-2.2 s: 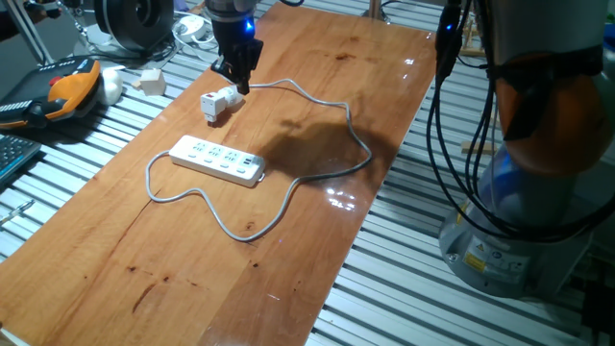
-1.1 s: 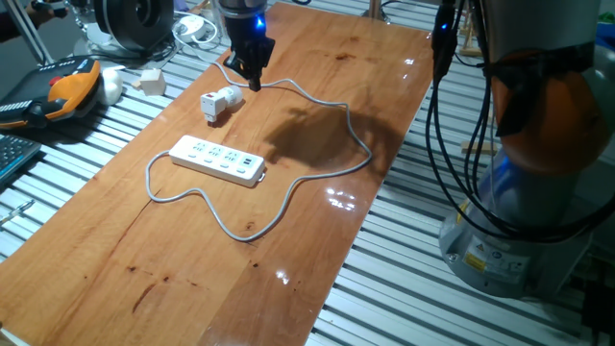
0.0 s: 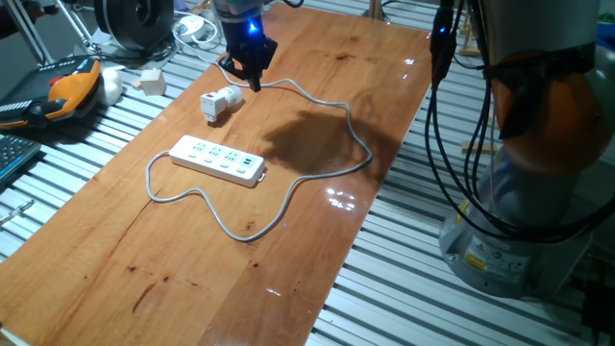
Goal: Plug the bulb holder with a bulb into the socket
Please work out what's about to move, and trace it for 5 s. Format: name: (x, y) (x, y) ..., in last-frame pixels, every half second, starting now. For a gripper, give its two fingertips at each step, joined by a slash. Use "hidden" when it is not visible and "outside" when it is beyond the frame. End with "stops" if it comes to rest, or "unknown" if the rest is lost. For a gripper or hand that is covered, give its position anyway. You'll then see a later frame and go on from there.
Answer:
gripper: (255, 88)/(255, 88) (254, 89)/(254, 89) (247, 88)/(247, 88) (241, 89)/(241, 89) (236, 90)/(236, 90) stops

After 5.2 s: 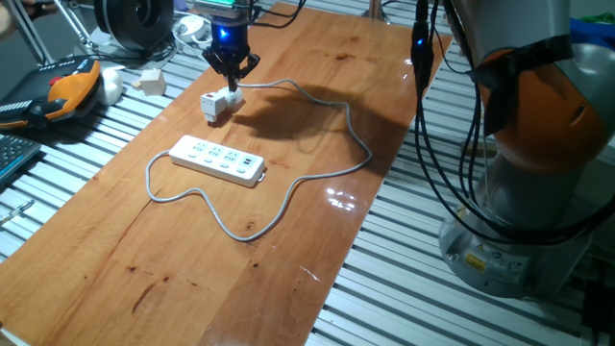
gripper: (232, 89)/(232, 89) (226, 88)/(226, 88) (221, 86)/(221, 86) (220, 91)/(220, 91) (220, 92)/(220, 92) (220, 92)/(220, 92) (220, 92)/(220, 92) (217, 90)/(221, 91) (210, 86)/(228, 91) (201, 82)/(230, 91) (198, 84)/(228, 93)

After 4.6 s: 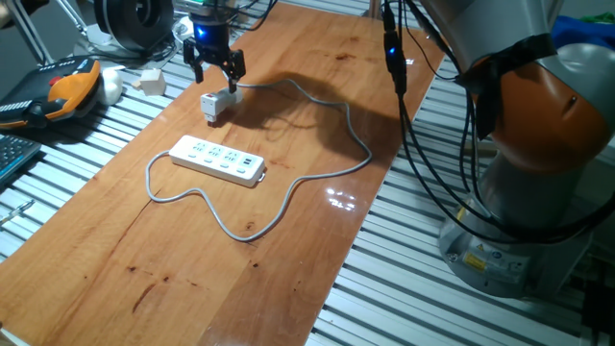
gripper: (200, 82)/(230, 91) (198, 84)/(227, 94) (200, 90)/(225, 96) (201, 91)/(225, 98) (198, 90)/(227, 98) (199, 92)/(226, 100) (201, 97)/(224, 103) (200, 100)/(223, 107) stops

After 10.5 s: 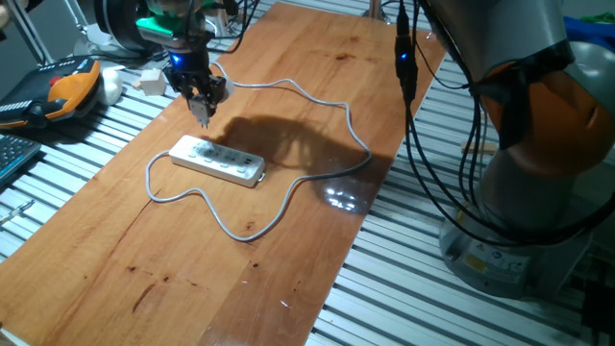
white bulb holder with bulb: (209, 102) (204, 105) (202, 110) (200, 114) (200, 116) (201, 118) stops
gripper: (194, 107)/(209, 112) (188, 113)/(203, 118) (186, 117)/(201, 123) (184, 121)/(199, 127) (183, 123)/(198, 129) (184, 125)/(200, 132) stops

